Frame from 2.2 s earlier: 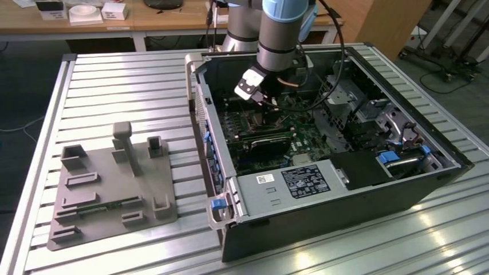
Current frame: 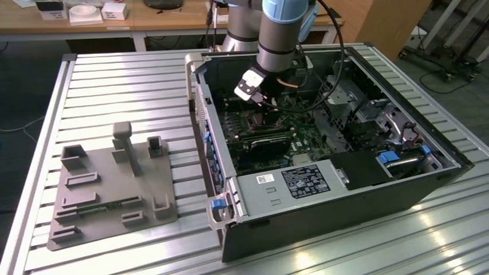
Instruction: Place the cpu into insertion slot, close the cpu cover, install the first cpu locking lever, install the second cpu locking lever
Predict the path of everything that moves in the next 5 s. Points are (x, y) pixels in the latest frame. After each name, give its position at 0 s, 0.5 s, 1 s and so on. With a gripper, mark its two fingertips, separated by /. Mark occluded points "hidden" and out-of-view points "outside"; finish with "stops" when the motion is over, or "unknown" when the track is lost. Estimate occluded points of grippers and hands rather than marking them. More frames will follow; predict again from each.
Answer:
gripper: (266, 129)/(260, 114) (266, 128)/(260, 114) (266, 127)/(261, 112) (267, 124)/(261, 110) (267, 121)/(262, 109) (266, 117)/(263, 110) stops

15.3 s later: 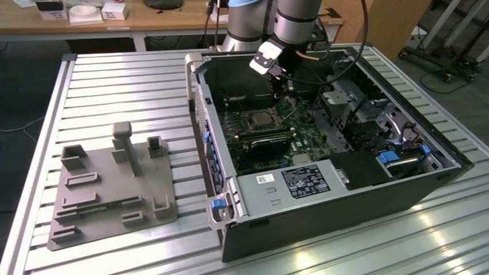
gripper: (275, 104)/(275, 104) (281, 104)/(281, 104) (284, 103)/(284, 103) (286, 101)/(286, 101) (288, 101)/(288, 101) (291, 100)/(291, 100) stops

